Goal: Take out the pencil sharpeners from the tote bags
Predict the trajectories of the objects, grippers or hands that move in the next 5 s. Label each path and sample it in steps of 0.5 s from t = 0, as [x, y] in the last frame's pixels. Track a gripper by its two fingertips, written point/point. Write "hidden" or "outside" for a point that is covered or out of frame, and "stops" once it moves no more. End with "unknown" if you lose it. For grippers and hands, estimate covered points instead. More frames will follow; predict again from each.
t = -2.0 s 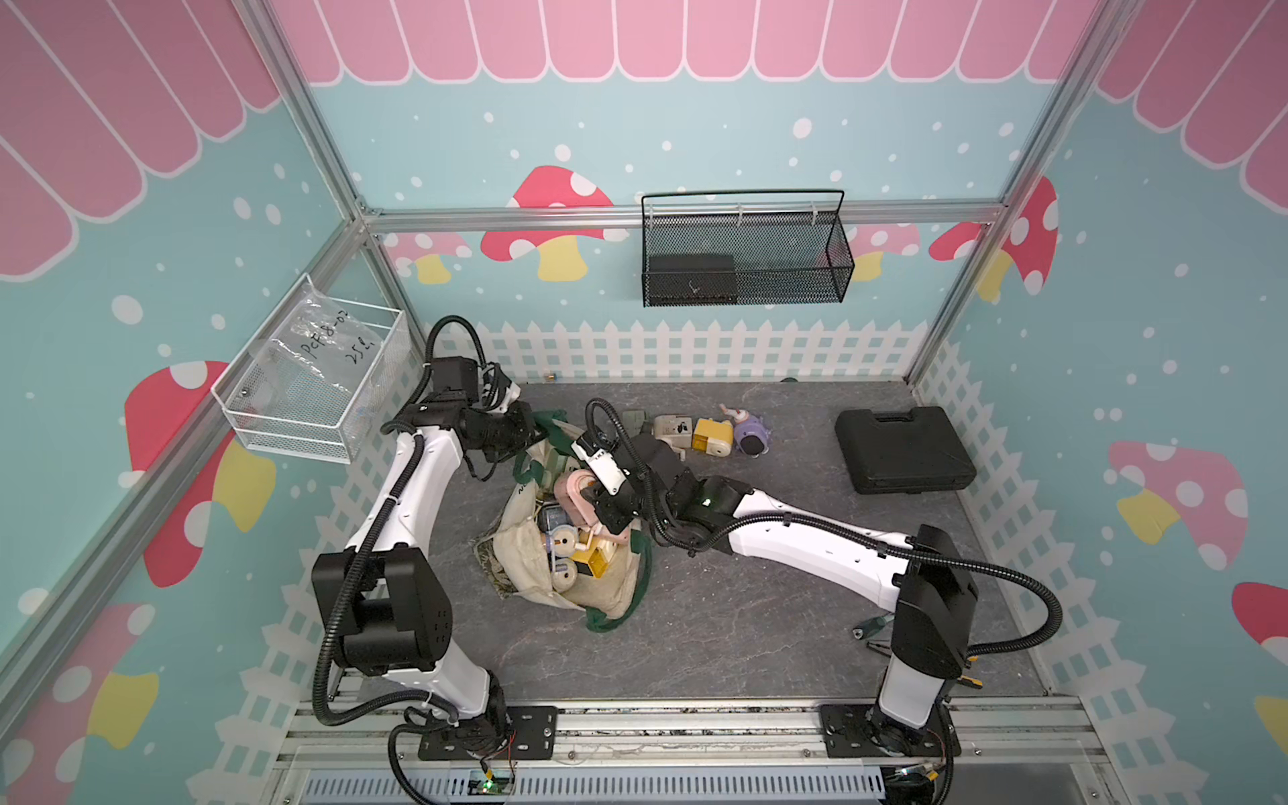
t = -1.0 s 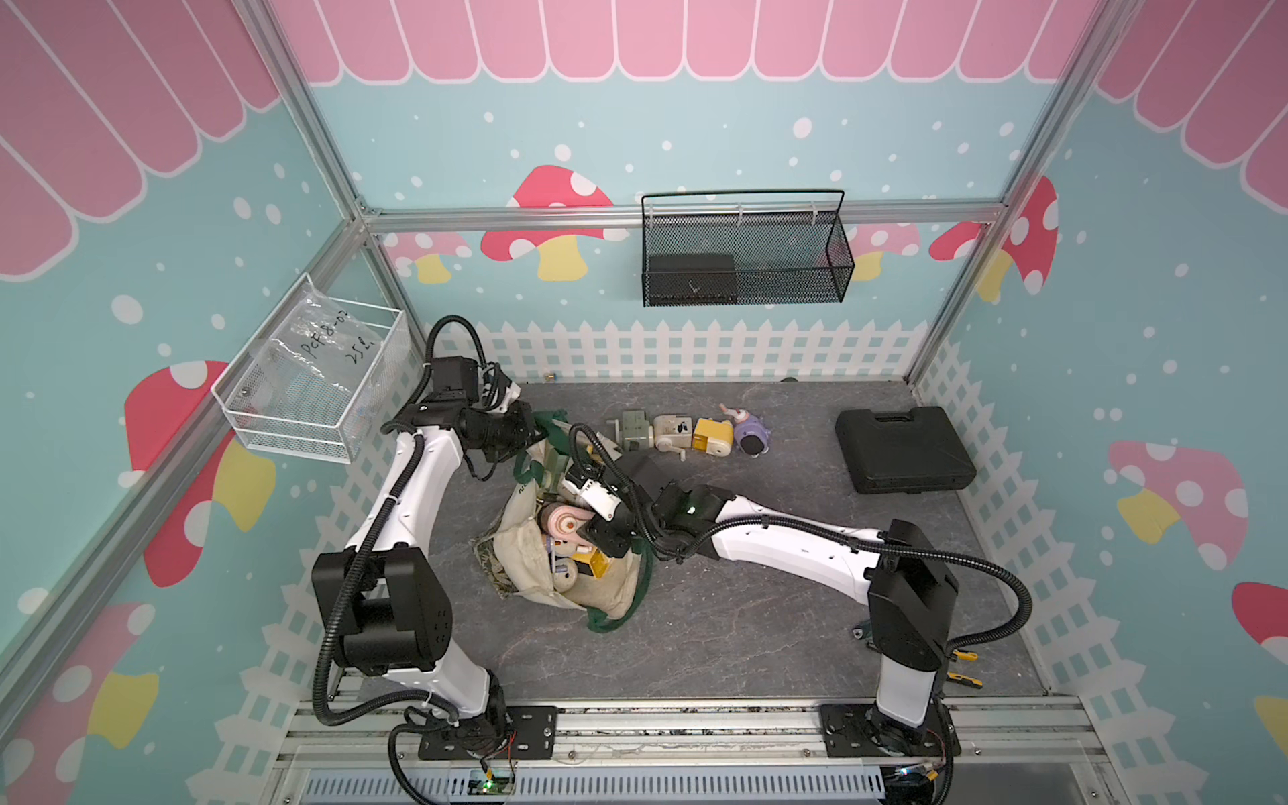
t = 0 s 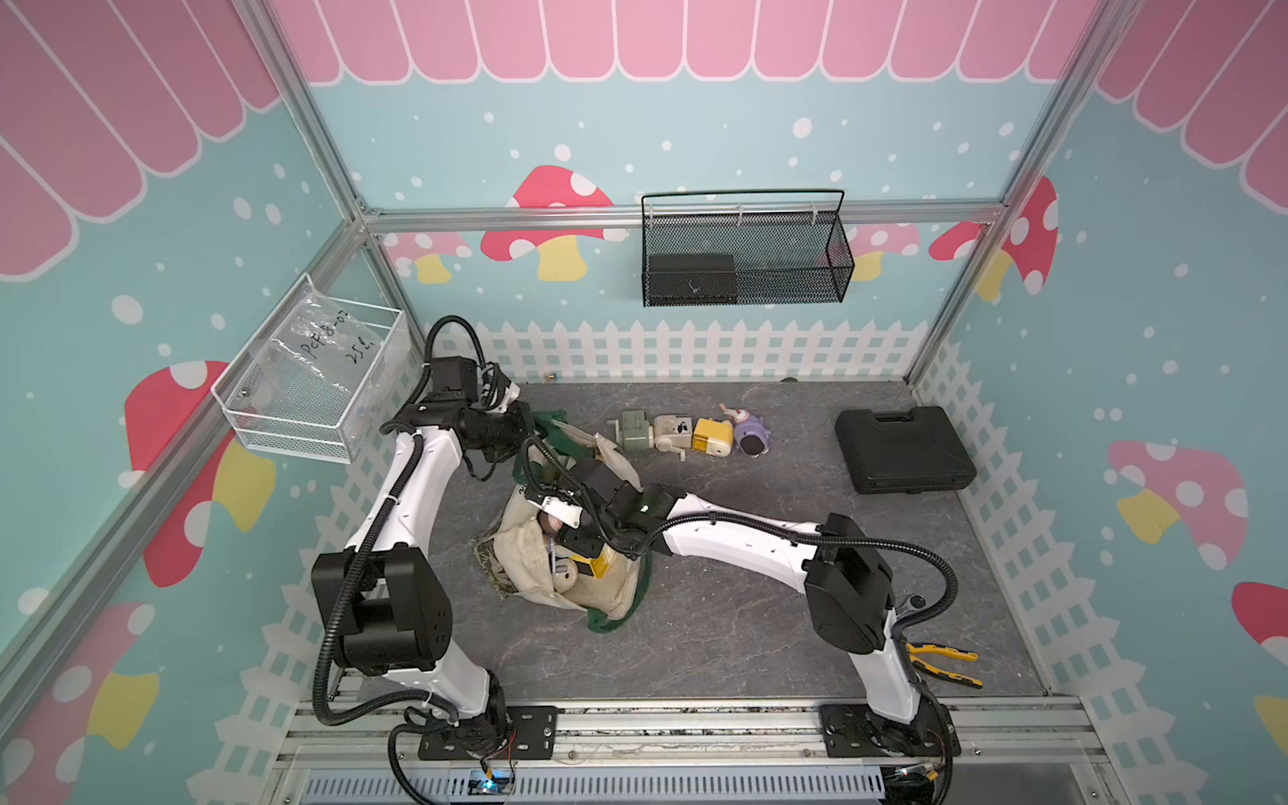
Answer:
pink sharpener with round face: [556, 521] [581, 505] [649, 482] [744, 454] [799, 439] [787, 440] stops
robot's right gripper: [560, 535]/[574, 505] [576, 535]/[592, 503] [657, 476]/[679, 453] [759, 441]/[787, 438] [787, 430]/[813, 435] [771, 429]/[794, 434] [766, 433]/[791, 438] [775, 418]/[807, 423] [787, 428]/[819, 432] [726, 448]/[755, 442] [622, 489]/[643, 465]

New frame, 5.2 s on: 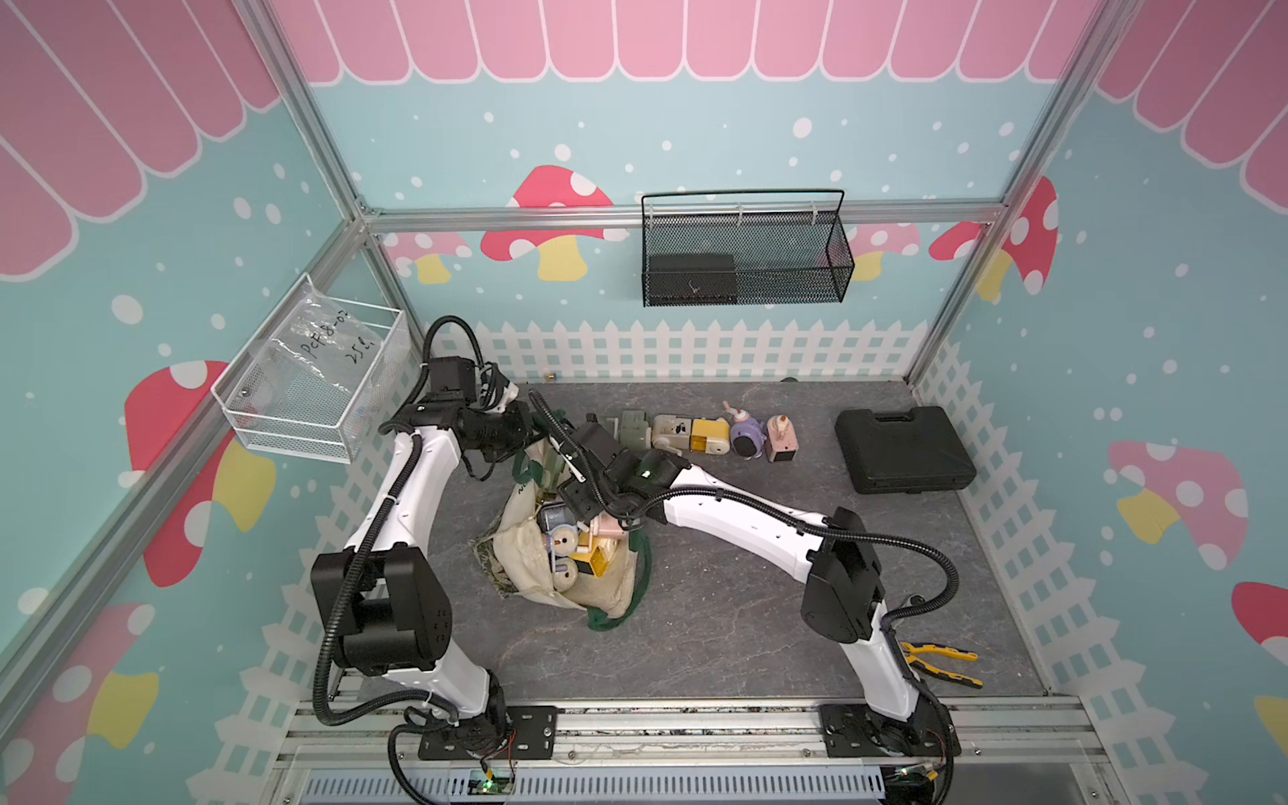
cream pencil sharpener: [580, 483] [578, 483] hidden hidden hidden hidden [574, 475] [576, 475] [578, 471] [607, 460] [694, 444]
robot's right gripper: [581, 504]/[601, 480] [566, 501]/[586, 484] [565, 482]/[599, 460] [568, 482]/[602, 466] [556, 482]/[588, 472] [567, 472]/[602, 461] [553, 472]/[579, 465] [555, 473]/[577, 466] [570, 480]/[591, 470] [576, 473]/[595, 459] [686, 446]/[706, 438]

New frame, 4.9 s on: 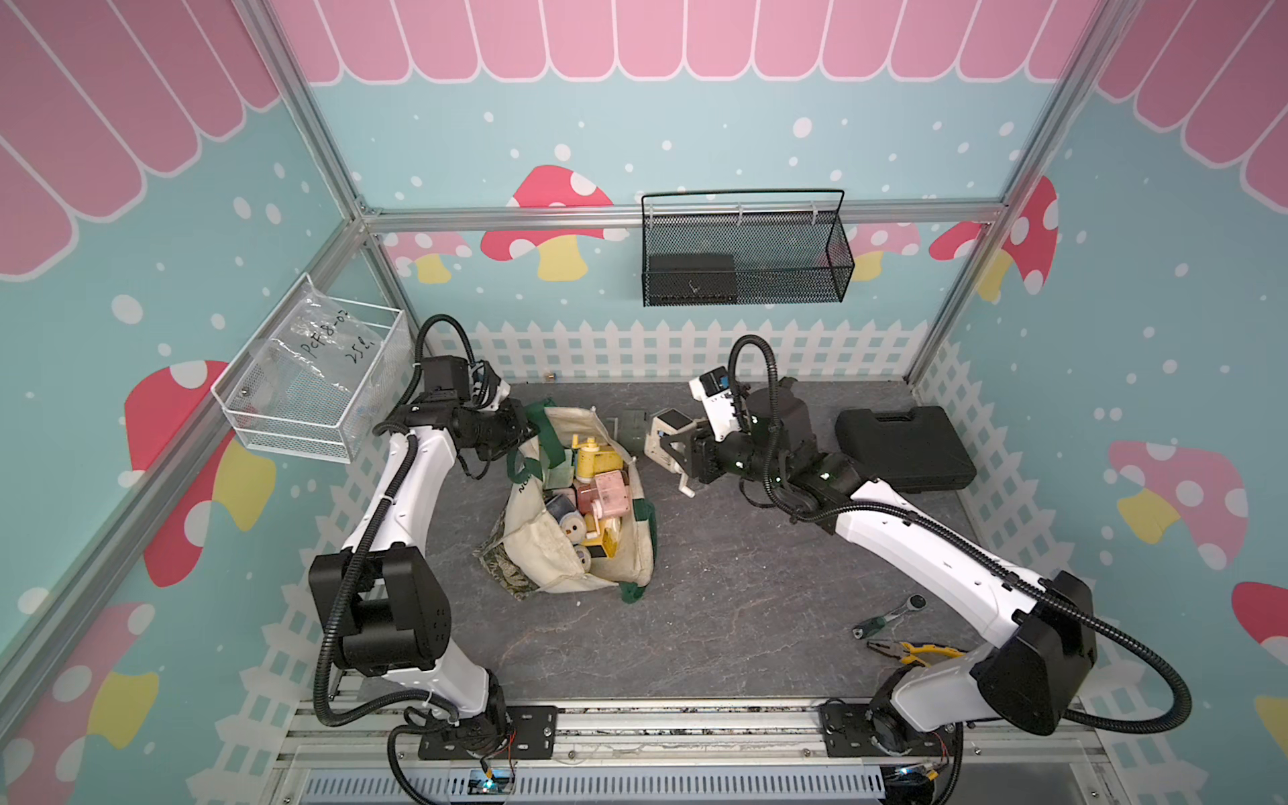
cream pencil sharpener: [672, 443] [781, 449] [823, 457] [831, 451] [823, 450] [821, 457] [818, 461] [816, 464] hidden hidden [819, 463]
robot's right gripper: [660, 442]/[680, 432] [773, 446]/[795, 447] [814, 450]/[836, 456] [821, 434]/[843, 439] [811, 435]/[832, 440] [804, 437]/[830, 443] [805, 430]/[833, 436] [806, 432]/[836, 439] [816, 433]/[846, 440] [681, 496]/[704, 485] [629, 504]/[647, 490]

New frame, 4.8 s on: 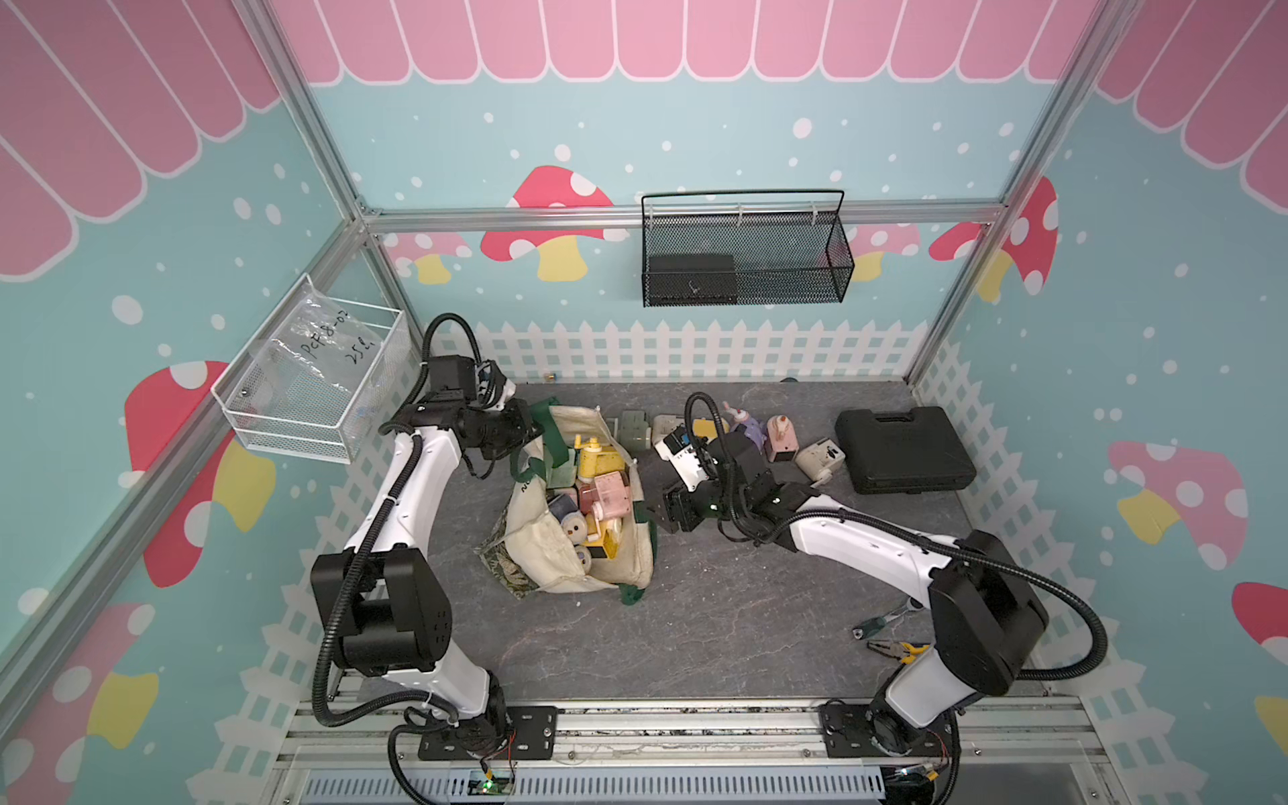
beige tote bag with green handles: [574, 507] [574, 509] [551, 530] [522, 547] [517, 545] [517, 545] [518, 544] [522, 536] [525, 527] stops
pink boxy crank sharpener: [612, 495] [614, 497] [583, 525] [558, 547] [559, 544] [557, 539] hidden hidden hidden hidden hidden
yellow pencil sharpener: [596, 461] [600, 463] [572, 480] [548, 498] [551, 495] [549, 492] [547, 486] [545, 478] [543, 471] stops
robot's left gripper: [542, 430]/[542, 430] [544, 429]/[544, 429] [502, 439]/[502, 439] [480, 449]/[480, 449] [492, 446]/[492, 446] stops
robot's right gripper: [640, 507]/[663, 491] [633, 515]/[635, 513] [600, 553]/[602, 550] [575, 575]/[577, 573] [588, 551]/[603, 528] [538, 553]/[553, 527] [520, 559]/[542, 536] [545, 547]/[575, 520] [557, 536]/[590, 512] [553, 539]/[591, 507] [559, 527]/[589, 503]

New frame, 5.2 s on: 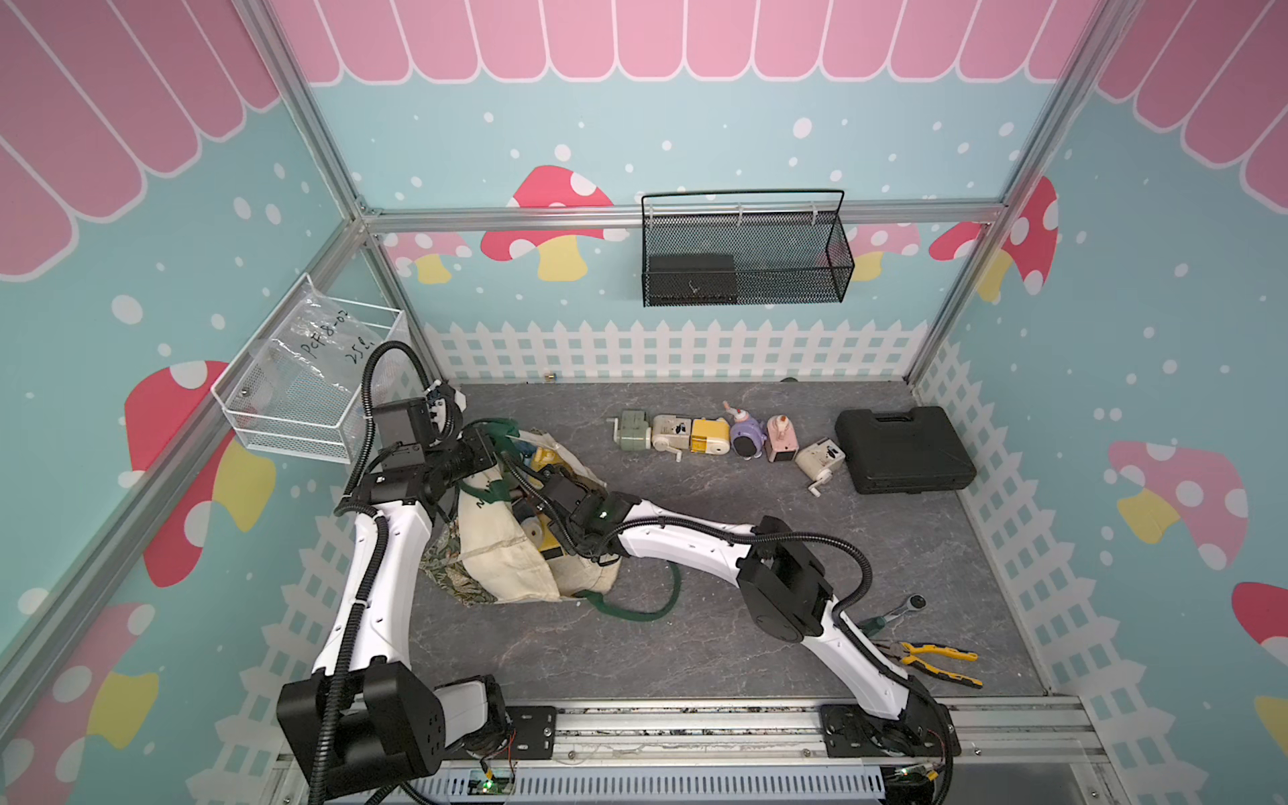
pink boxy crank sharpener: hidden [578, 531] [614, 513] [676, 481] [663, 485] [633, 489] [628, 491] [633, 490] stops
robot's right gripper: [564, 526]/[589, 506] [568, 529]/[591, 509] [561, 520]/[584, 497] [667, 463]/[690, 451] [651, 491]/[670, 481] [615, 483]/[631, 476] [607, 482]/[630, 473] [616, 474]/[645, 460] [628, 476]/[656, 460] [599, 473]/[623, 458] [662, 465]/[684, 454]

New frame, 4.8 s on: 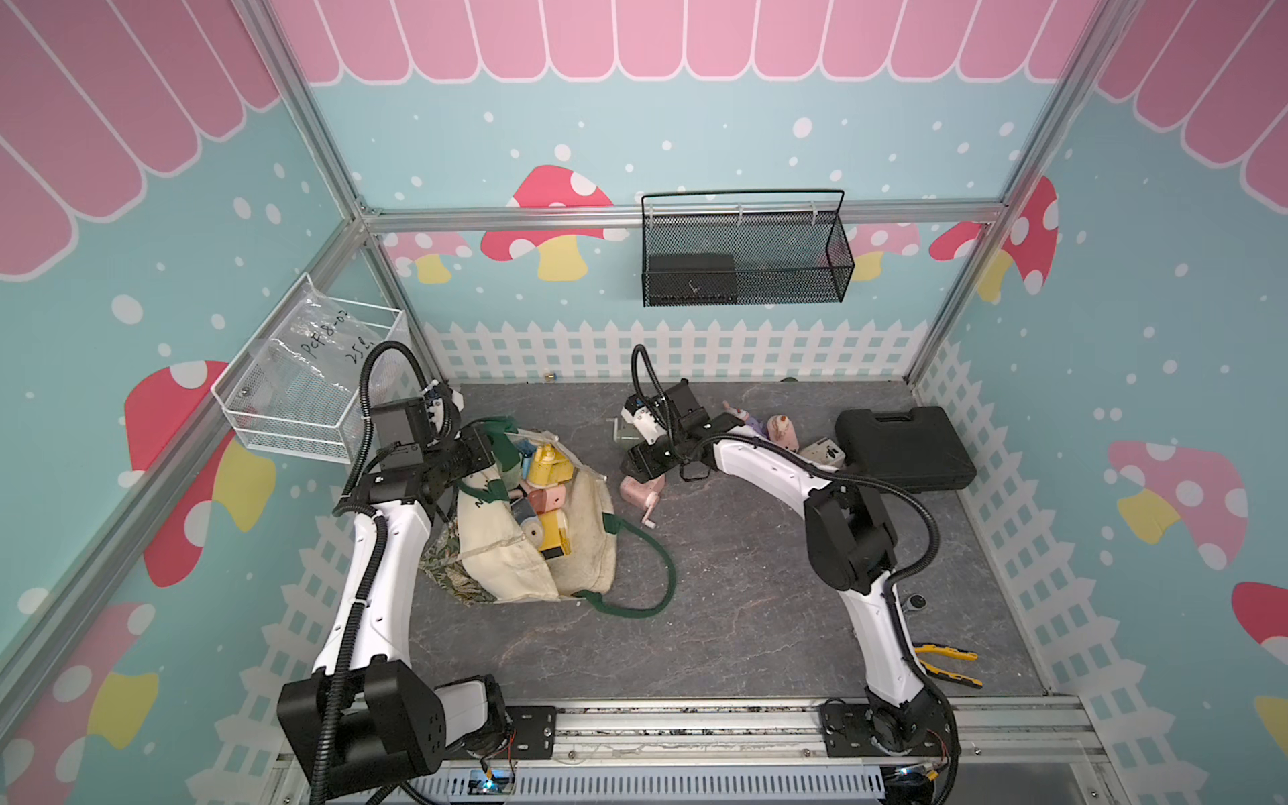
yellow pencil sharpener: [549, 467] [549, 467] [549, 467] [549, 467] [549, 467] [549, 467] hidden hidden hidden hidden [566, 521]
robot's right gripper: [622, 469]/[646, 455] [682, 492]/[701, 483] [656, 485]/[671, 479] [652, 480]/[670, 472] [587, 496]/[603, 472] [522, 497]/[544, 481] [531, 467]/[562, 455] [521, 461]/[553, 451] [528, 451]/[544, 446] stops

